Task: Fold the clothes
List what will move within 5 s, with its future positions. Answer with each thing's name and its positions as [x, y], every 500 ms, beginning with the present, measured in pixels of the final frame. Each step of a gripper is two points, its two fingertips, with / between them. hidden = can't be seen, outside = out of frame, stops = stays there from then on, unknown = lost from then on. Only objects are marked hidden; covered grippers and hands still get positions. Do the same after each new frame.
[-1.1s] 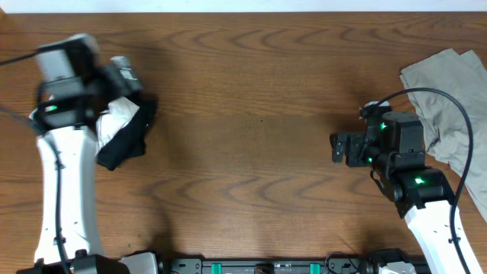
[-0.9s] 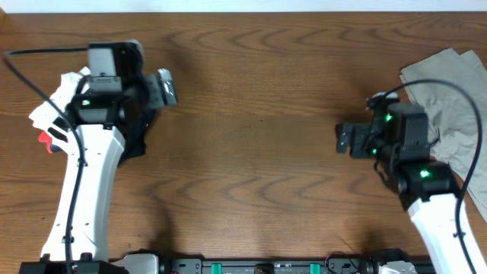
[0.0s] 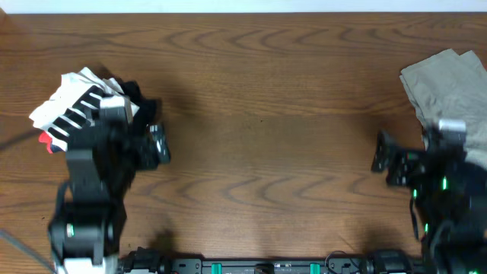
robot's left gripper: [117, 131]/[161, 126] [125, 173]/[167, 168] [125, 173]/[167, 168] [125, 173]/[167, 168] [125, 173]/[167, 168] [125, 173]/[167, 168] [125, 173]/[167, 168] [123, 178]/[165, 174] [127, 154]/[168, 152] [134, 157]/[173, 155] [134, 157]/[173, 155]
robot's right gripper: [380, 132]/[429, 137] [366, 188]/[411, 194] [367, 189]/[411, 195] [365, 166]/[411, 164] [348, 155]/[390, 150] stops

